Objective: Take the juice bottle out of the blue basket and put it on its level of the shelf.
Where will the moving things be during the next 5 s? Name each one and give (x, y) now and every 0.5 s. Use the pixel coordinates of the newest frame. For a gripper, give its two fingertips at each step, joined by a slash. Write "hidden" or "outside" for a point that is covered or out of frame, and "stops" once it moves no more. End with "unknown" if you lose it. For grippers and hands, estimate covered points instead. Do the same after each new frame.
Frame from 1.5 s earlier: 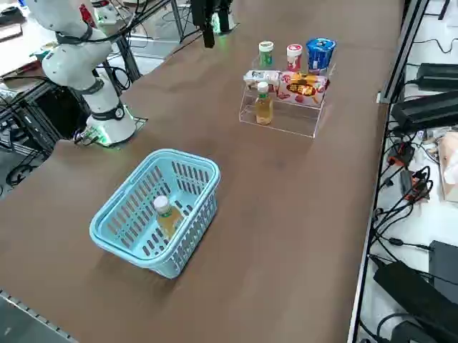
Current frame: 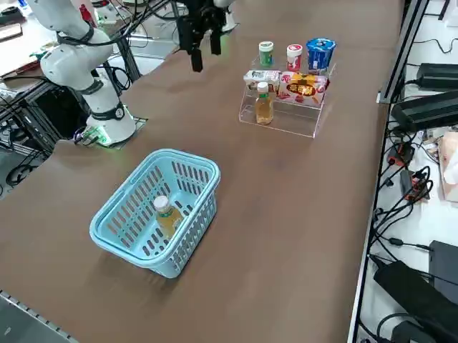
gripper: (197, 71)/(217, 55) (169, 118)/(192, 98) (151, 157)/(176, 134) (148, 179)/(173, 156) (148, 195)/(172, 173) (152, 204)/(175, 181) (156, 209)/(179, 186) (156, 213)/(180, 190) (155, 217)/(178, 195) (155, 218)/(177, 196) (156, 219)/(177, 199)

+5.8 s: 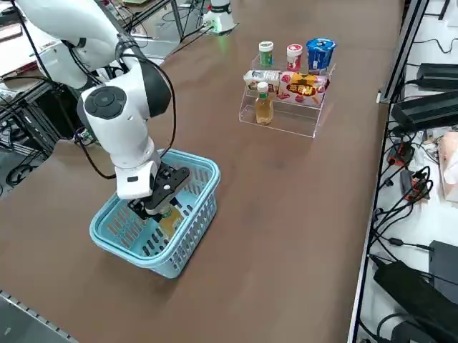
juice bottle with white cap: (169, 220) (166, 219) (163, 218) (159, 201) (162, 170) (189, 144) (217, 119) (242, 99) (257, 97) (273, 96) (284, 95)
gripper: (157, 220)/(174, 203) (159, 219)/(172, 206) (156, 222)/(167, 206) (144, 204)/(156, 187) (146, 163)/(157, 146) (181, 121)/(184, 106) (221, 100)/(212, 88) (251, 89)/(235, 82) (271, 85)/(255, 80) (283, 84)/(266, 81) (292, 85)/(275, 83)

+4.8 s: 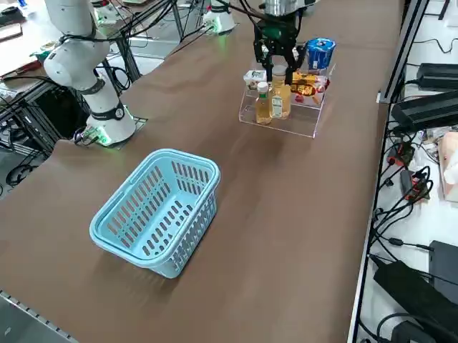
juice bottle with white cap: (281, 95) (287, 96) (288, 98) (289, 99) (290, 102) (291, 106) (291, 105) (291, 106) (291, 108) stops
gripper: (288, 84)/(271, 81) (294, 84)/(278, 82) (297, 84)/(282, 82) (298, 87)/(283, 85) (297, 93)/(283, 91) (299, 96)/(285, 94) (299, 95)/(285, 93) (298, 96)/(284, 94) (297, 98)/(284, 96) (298, 99)/(284, 98) (306, 97)/(282, 94)

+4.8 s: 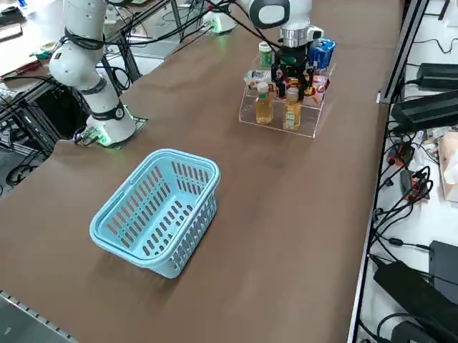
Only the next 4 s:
gripper: (301, 99)/(283, 97) (308, 95)/(284, 93) (307, 83)/(282, 78) (303, 68)/(279, 59) (282, 51)/(272, 36) (256, 47)/(259, 31) (230, 48)/(239, 31) (218, 39)/(229, 22) (213, 36)/(225, 20)

